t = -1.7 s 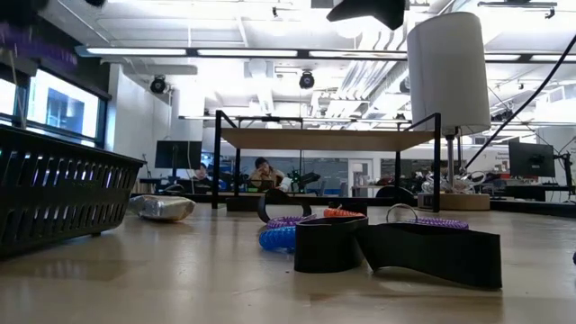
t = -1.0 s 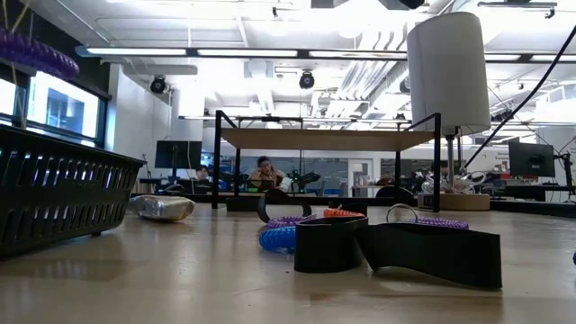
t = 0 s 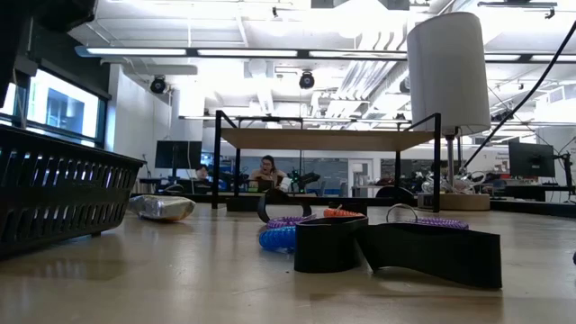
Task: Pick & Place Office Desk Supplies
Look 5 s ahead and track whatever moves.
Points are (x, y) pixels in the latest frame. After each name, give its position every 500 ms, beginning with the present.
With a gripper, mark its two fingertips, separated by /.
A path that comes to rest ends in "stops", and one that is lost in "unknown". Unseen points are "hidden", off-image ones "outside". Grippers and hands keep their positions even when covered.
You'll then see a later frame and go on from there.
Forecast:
robot's left gripper: outside (135, 61)/(152, 48) (157, 120)/(168, 116) (148, 164)/(157, 163) (155, 186)/(164, 187) (153, 205)/(161, 208) (149, 218)/(153, 220) (159, 179)/(159, 179) (111, 91)/(111, 91) outside outside
robot's right gripper: outside outside outside outside/(359, 10) outside/(353, 19) outside/(354, 21) outside/(357, 25) outside/(356, 24) outside/(354, 21) outside/(355, 22) outside/(356, 17)

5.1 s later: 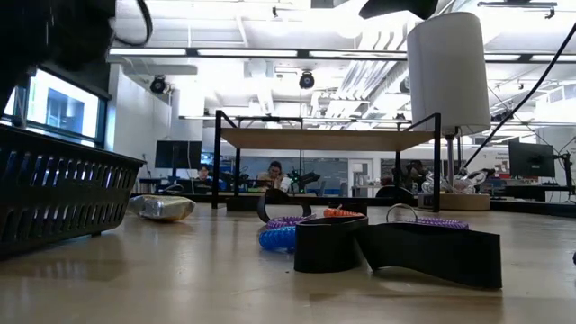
black rubber band: (284, 207) (284, 207) (284, 207) (284, 207) (284, 207) (284, 207) (285, 206) (294, 202) (322, 167) (373, 87) hidden
robot's left gripper: outside outside (85, 54)/(98, 37) (99, 47)/(109, 28) (90, 45)/(98, 25) (87, 44)/(95, 25) (82, 44)/(90, 24) (86, 46)/(93, 27) (98, 54)/(105, 36) (128, 65)/(129, 48) (171, 84)/(169, 71)
robot's right gripper: outside/(358, 15) outside/(366, 20) (334, 47)/(331, 68) (310, 180)/(314, 163) (285, 186)/(290, 164) (278, 205)/(281, 180) (275, 212)/(281, 187) (281, 214)/(281, 200) (293, 211)/(293, 211) (355, 115)/(355, 115) outside

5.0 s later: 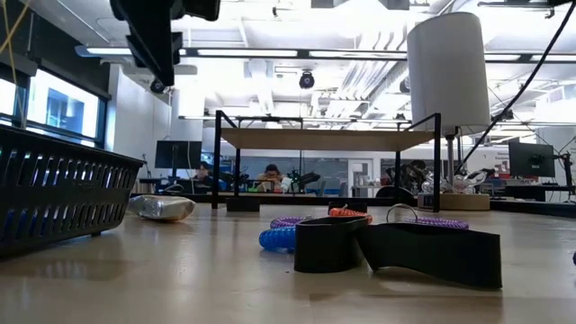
purple coil keychain: (432, 223) (432, 223) (432, 223) (432, 223) (432, 223) (432, 223) (430, 224) (427, 224) (424, 225) (421, 224) (420, 183)
robot's left gripper: (171, 84)/(169, 71) (192, 86)/(188, 74) (188, 82)/(183, 67) (190, 73)/(188, 55) (175, 39)/(178, 14) outside outside outside outside outside outside
robot's right gripper: outside outside outside outside outside (480, 53)/(467, 68) (439, 150)/(427, 150) (438, 229)/(425, 219) (411, 236)/(404, 230) (428, 258)/(423, 255) (440, 223)/(440, 223)

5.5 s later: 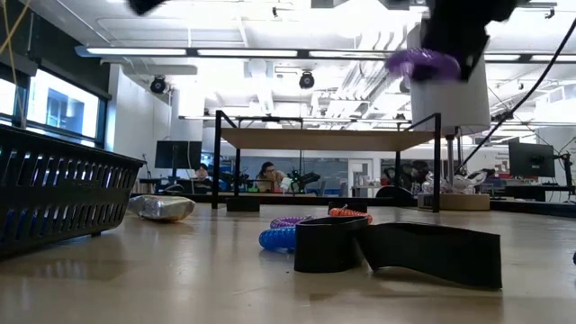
purple coil keychain: (423, 64) hidden hidden hidden hidden (311, 0) (324, 1) (328, 1) (328, 1) (308, 2) (258, 0)
robot's right gripper: (414, 79)/(414, 79) outside outside outside outside outside outside outside outside/(332, 9) outside outside

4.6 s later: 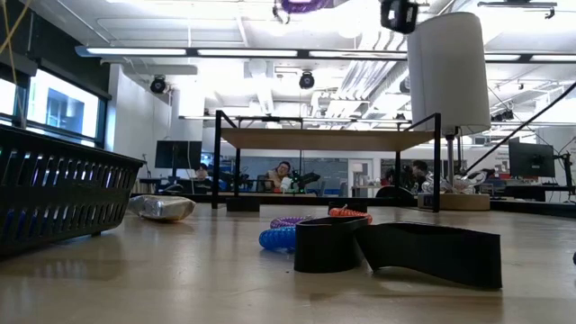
purple coil keychain: (304, 3) (258, 0) hidden (28, 72) hidden hidden hidden hidden hidden hidden hidden
robot's left gripper: outside outside outside outside outside outside outside outside (104, 42)/(96, 14) (189, 81)/(169, 73) (169, 150)/(146, 143)

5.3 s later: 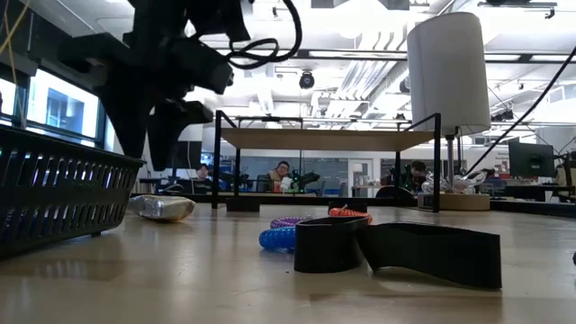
silver foil packet: (162, 208) (162, 208) (162, 208) (162, 208) (162, 208) (162, 208) (162, 208) (162, 208) (170, 207) (175, 205) (109, 115)
robot's left gripper: (160, 169)/(137, 164) (186, 167)/(168, 162) (190, 166)/(167, 159) (194, 167)/(176, 160) (194, 170)/(157, 162) (189, 184)/(151, 180) (178, 207)/(139, 207) (174, 210)/(138, 211) (174, 209)/(150, 211) (169, 209)/(159, 210) (94, 131)/(83, 126)

